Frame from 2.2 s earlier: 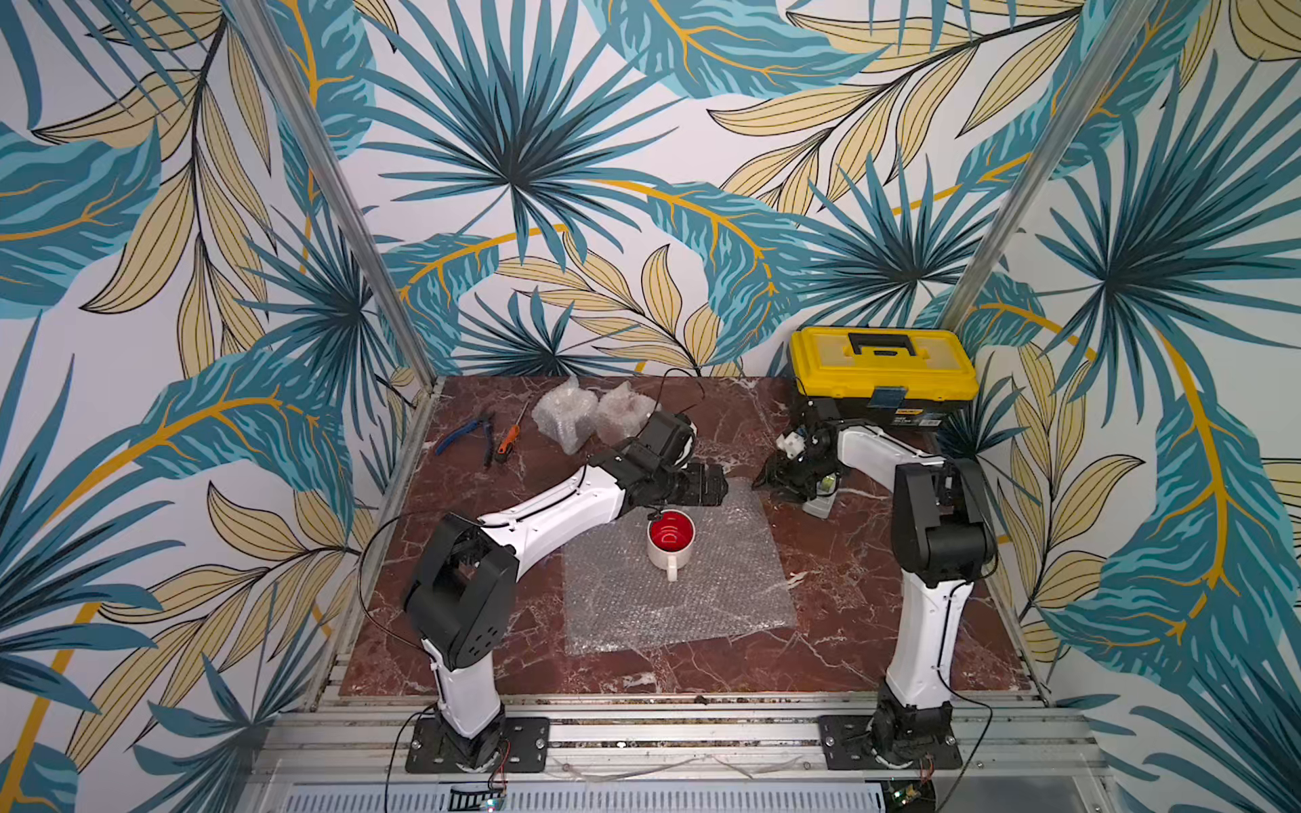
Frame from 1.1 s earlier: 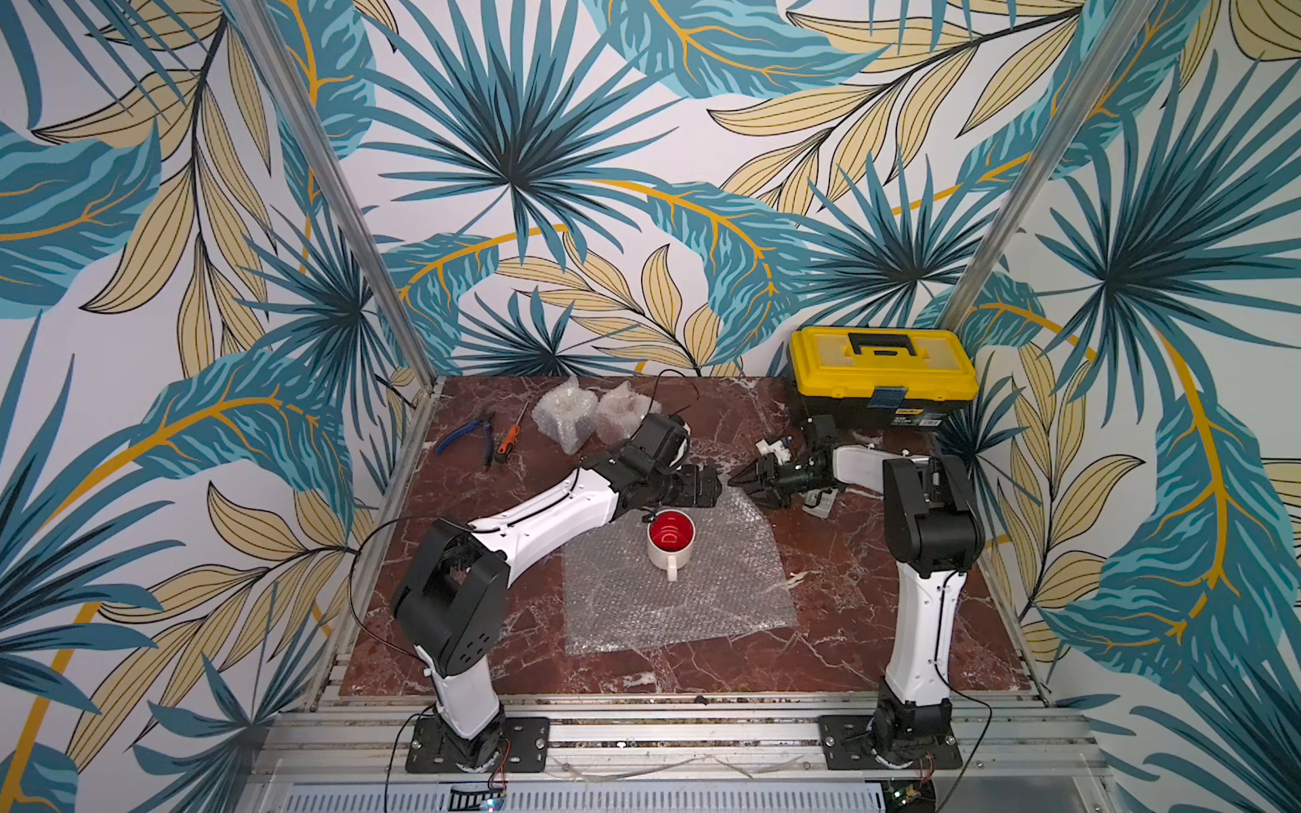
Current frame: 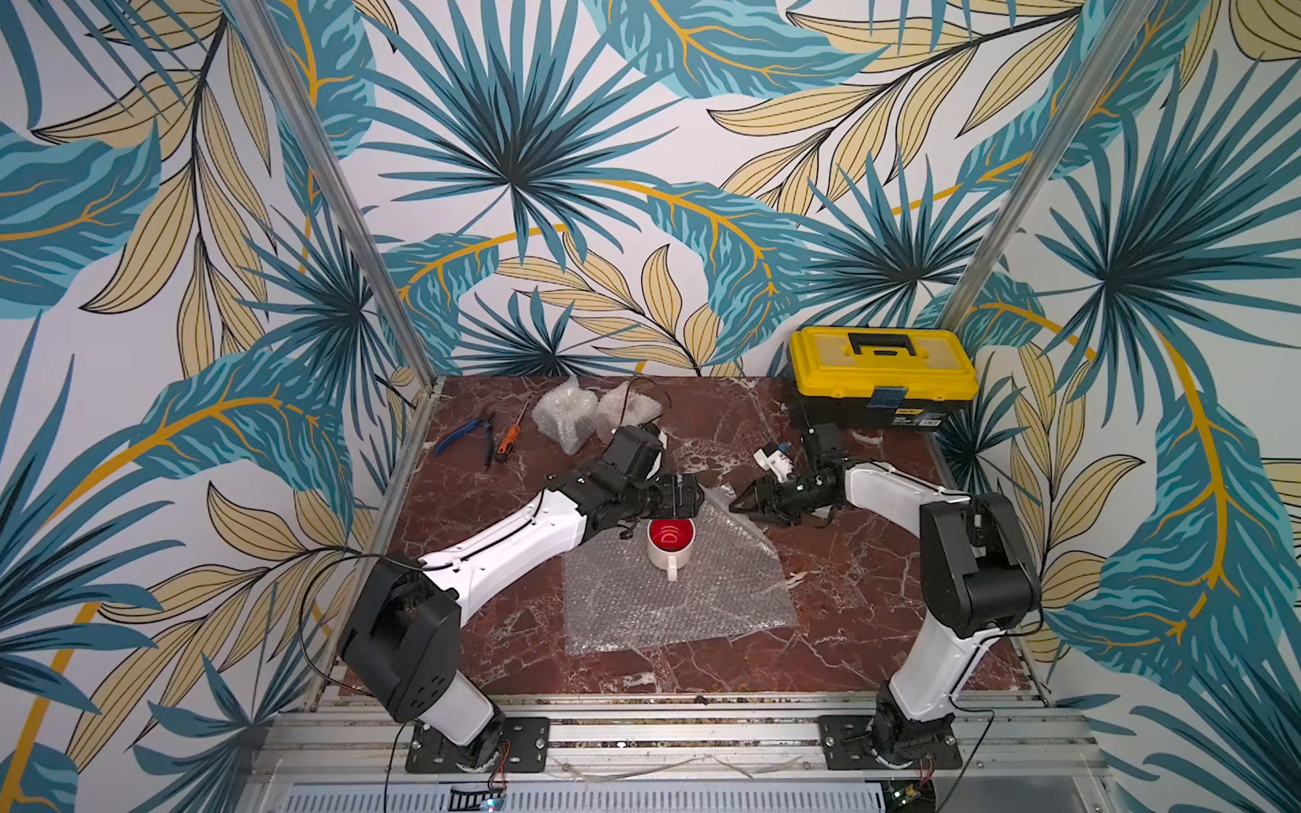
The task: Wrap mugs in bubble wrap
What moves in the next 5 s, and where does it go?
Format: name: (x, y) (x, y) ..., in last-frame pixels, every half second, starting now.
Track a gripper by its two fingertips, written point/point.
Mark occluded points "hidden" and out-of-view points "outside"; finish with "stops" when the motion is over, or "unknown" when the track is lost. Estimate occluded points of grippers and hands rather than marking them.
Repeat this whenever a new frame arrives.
bubble wrap sheet: (673, 567) (673, 566) (672, 567) (668, 574) (667, 578) (667, 579) (665, 579) (663, 579) (656, 576) (642, 572) (632, 570)
robot's left gripper: (655, 499)/(702, 496) (651, 499)/(698, 495) (634, 487)/(679, 472) (625, 500)/(668, 481) (628, 524)/(669, 506) (632, 540)/(672, 525) stops
robot's right gripper: (731, 509)/(743, 516) (733, 491)/(741, 494) (713, 488)/(715, 488) (681, 533)/(683, 532) (678, 551)/(680, 550) (682, 552)/(693, 547) (744, 582)/(781, 580) (762, 610)/(787, 613) (771, 586)/(771, 586) (733, 537)/(734, 537) (680, 513)/(681, 513)

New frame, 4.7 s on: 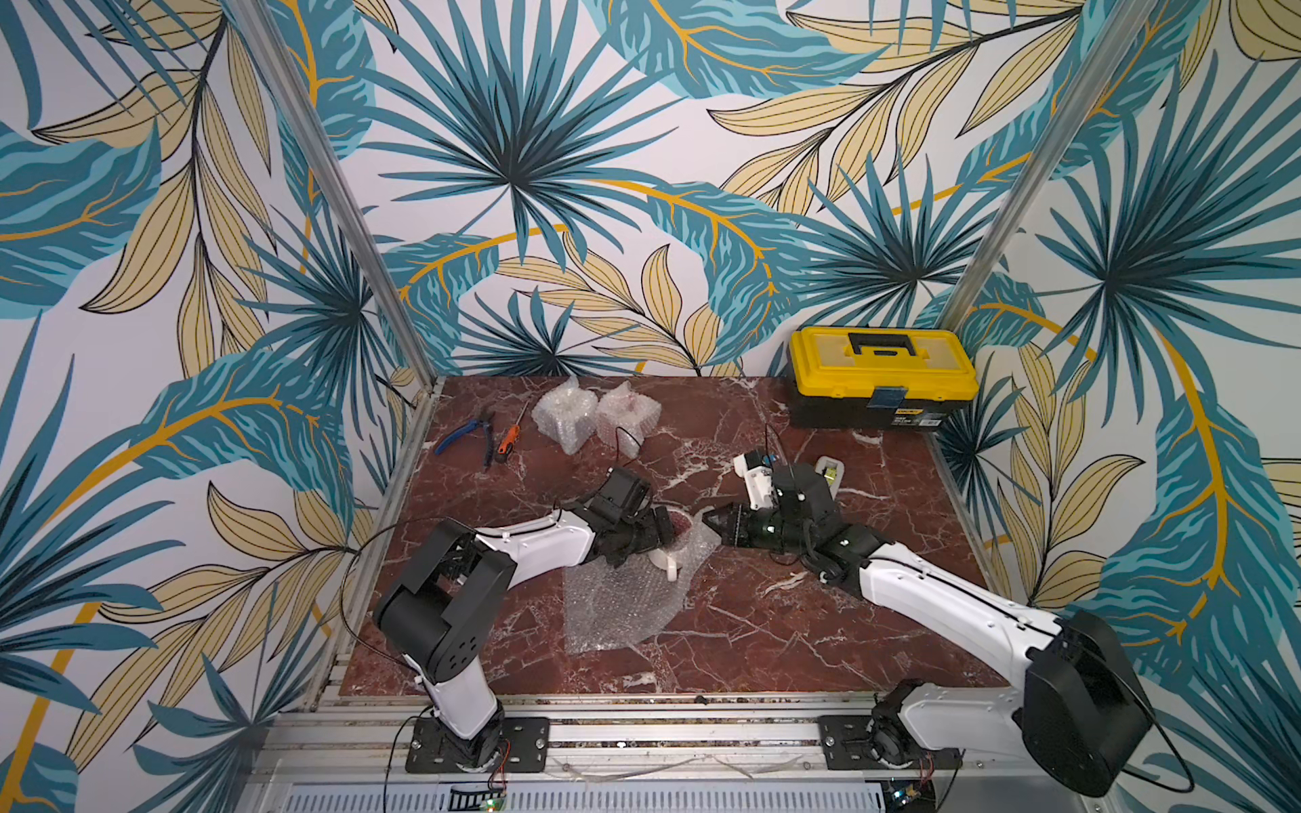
robot's left gripper: (635, 547)/(675, 532) (636, 532)/(669, 520) (630, 545)/(667, 535) (641, 553)/(678, 546) (636, 555)/(672, 546) (637, 553)/(670, 544) (623, 558)/(658, 547) (619, 562)/(655, 552) (647, 572)/(674, 570) (640, 571)/(678, 567) (606, 563)/(629, 558)
robot's right gripper: (704, 517)/(704, 517) (672, 515)/(673, 516) (661, 525)/(662, 525) (660, 527)/(661, 527) (661, 520)/(669, 522) (687, 524)/(714, 522) (674, 539)/(708, 534) stops

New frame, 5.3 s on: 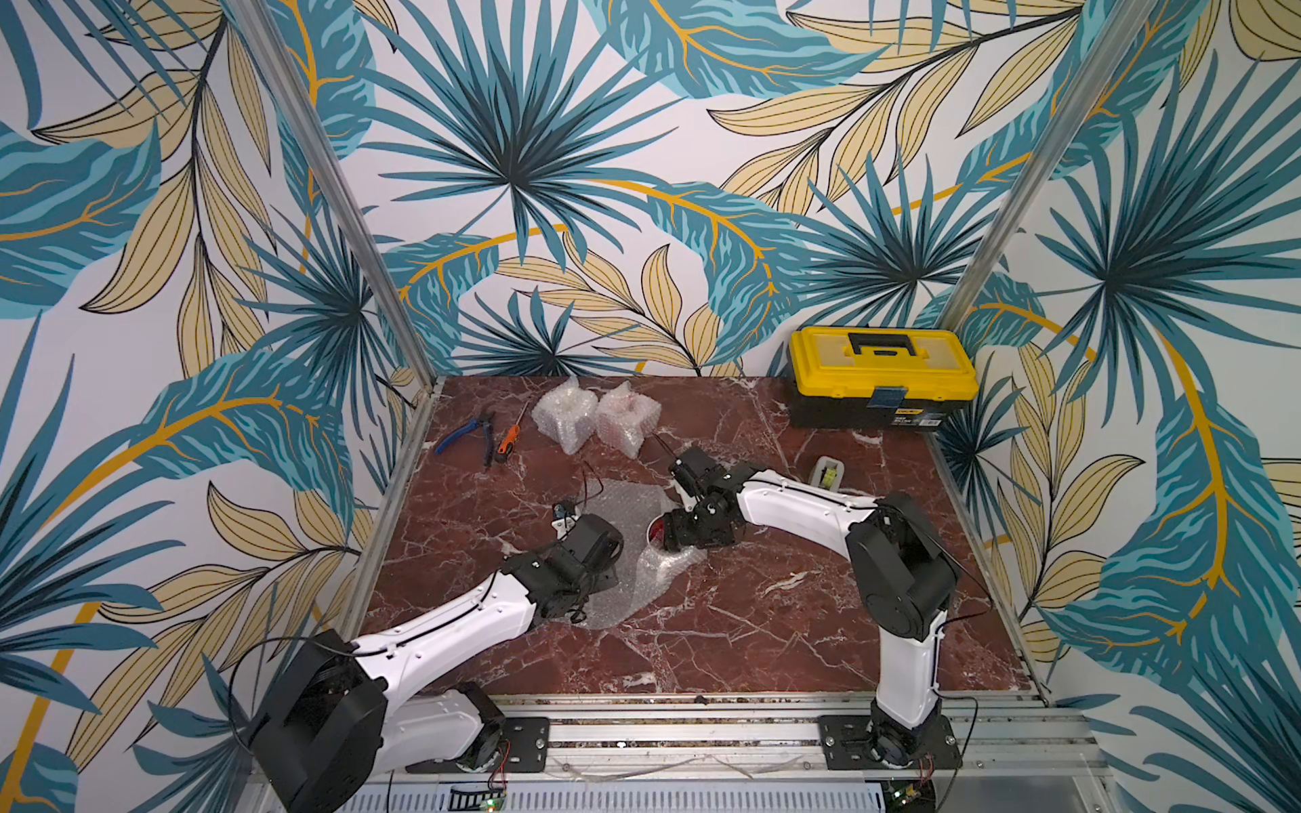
bubble wrap sheet: (626, 551) (626, 549) (626, 549) (628, 551) (642, 546) (654, 543) (660, 542) stops
robot's left gripper: (585, 570)/(608, 563) (525, 623)/(560, 601) (538, 615)/(563, 599) (563, 597)/(564, 597) (610, 558)/(611, 557) (649, 511)/(649, 511) (659, 501)/(660, 501) (681, 507)/(682, 507) (682, 506)/(683, 506) (681, 506)/(683, 505) (641, 512)/(665, 501)
robot's right gripper: (666, 545)/(702, 541) (666, 545)/(702, 541) (665, 546)/(701, 541) (665, 546)/(701, 542) (664, 546)/(699, 542) (662, 547)/(697, 544) (668, 526)/(703, 525) (688, 523)/(724, 523) (672, 526)/(707, 528) (671, 537)/(705, 541) (667, 539)/(701, 543)

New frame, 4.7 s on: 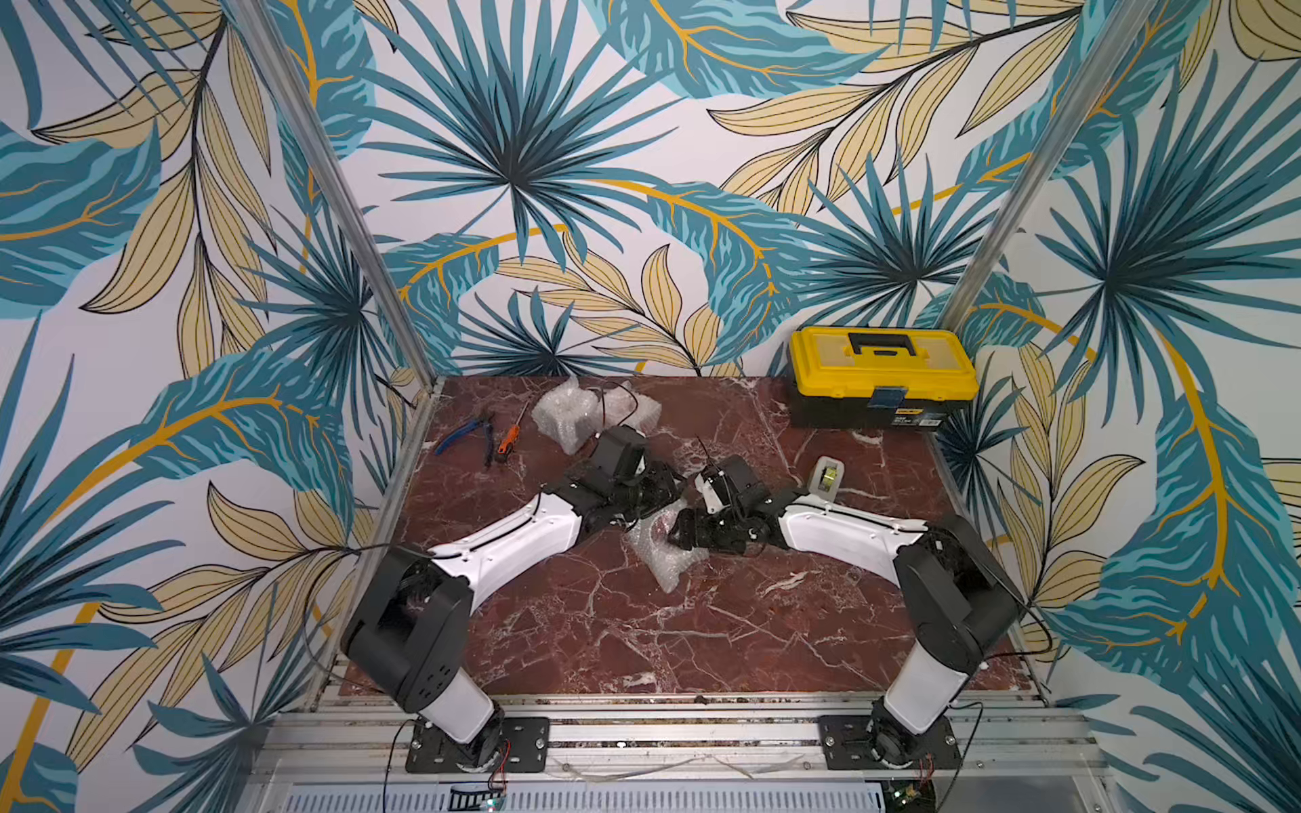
robot's left gripper: (671, 493)/(688, 483) (627, 541)/(656, 528) (630, 552)/(658, 541) (637, 561)/(663, 549) (637, 564)/(662, 551) (608, 545)/(641, 526) (576, 514)/(597, 496) (586, 497)/(598, 487) (596, 474)/(596, 474) (636, 493)/(636, 492) (660, 522)/(660, 522)

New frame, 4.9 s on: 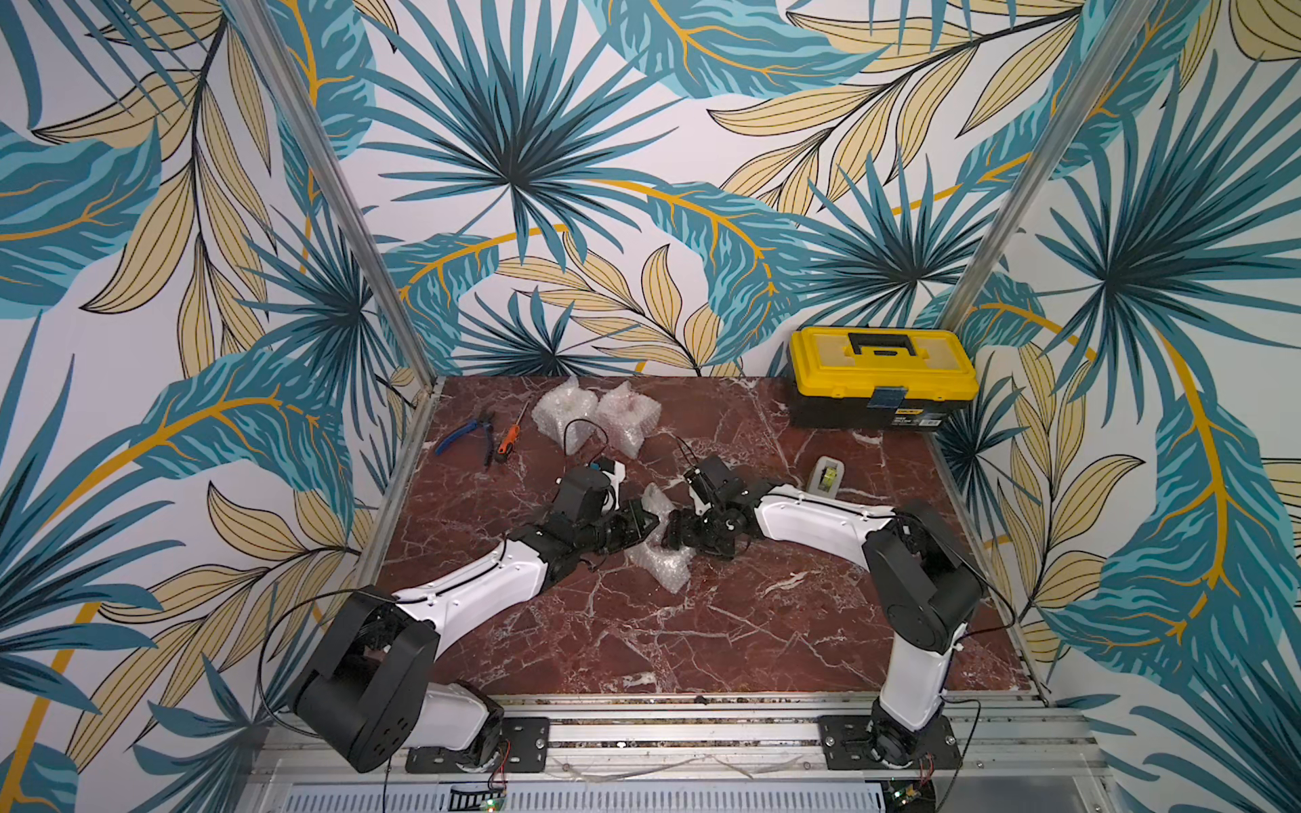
robot's left gripper: (657, 520)/(658, 520) (663, 529)/(664, 528) (661, 529)/(670, 525) (663, 531)/(671, 527) (663, 532)/(675, 528) (660, 518)/(674, 514) (613, 528)/(644, 520) (620, 538)/(651, 530) (627, 537)/(658, 529) stops
robot's right gripper: (664, 543)/(699, 551) (672, 531)/(708, 536) (668, 513)/(704, 520) (654, 513)/(688, 520) (655, 516)/(685, 522) (655, 518)/(684, 524) (657, 526)/(686, 531) (659, 529)/(690, 534) (666, 534)/(699, 540) (667, 545)/(700, 550) (732, 488)/(768, 498)

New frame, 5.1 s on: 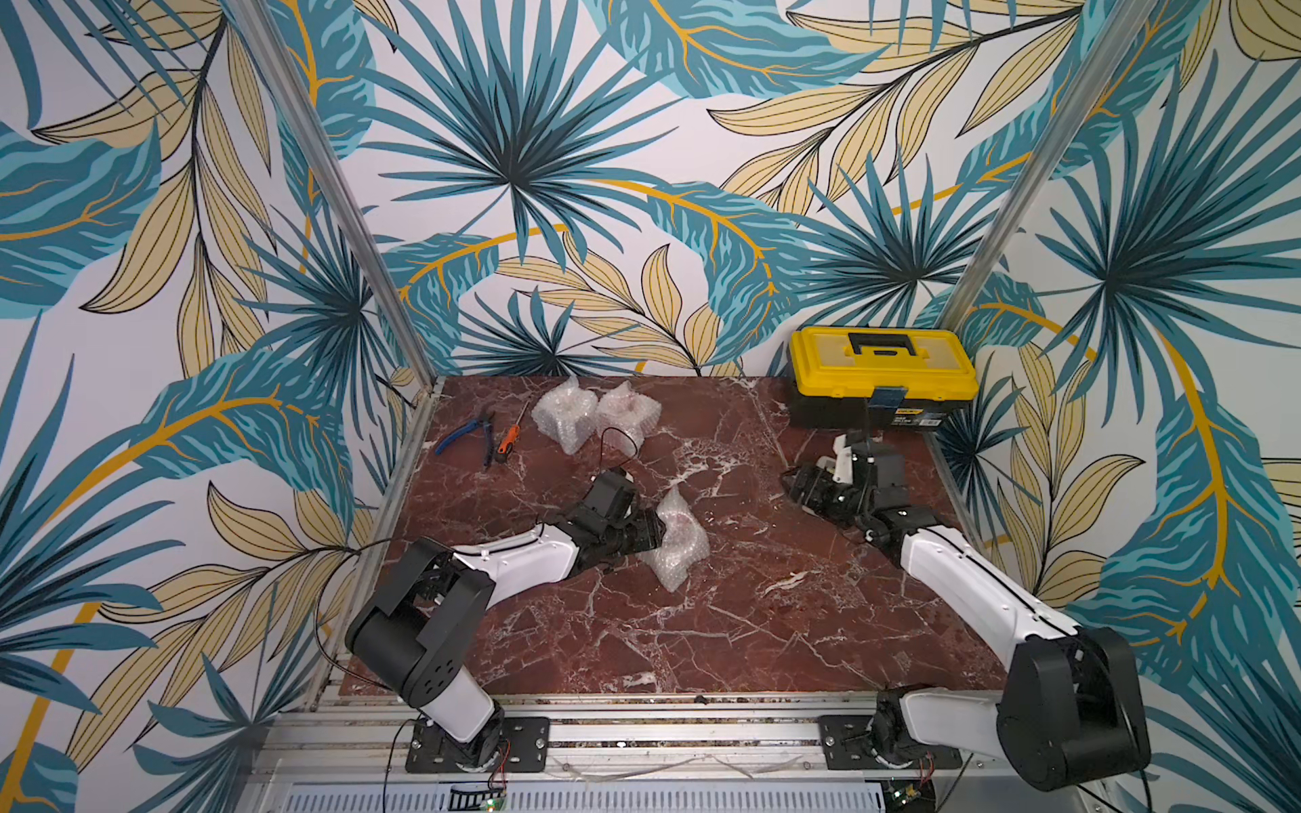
robot's right gripper: (782, 477)/(813, 496) (827, 479)/(837, 496) (823, 482)/(834, 498) (824, 488)/(832, 503) (821, 480)/(830, 494) (815, 477)/(822, 491) (819, 485)/(820, 487) (825, 466)/(825, 467) (814, 499)/(814, 500) (804, 544)/(805, 545) (819, 561)/(819, 562)

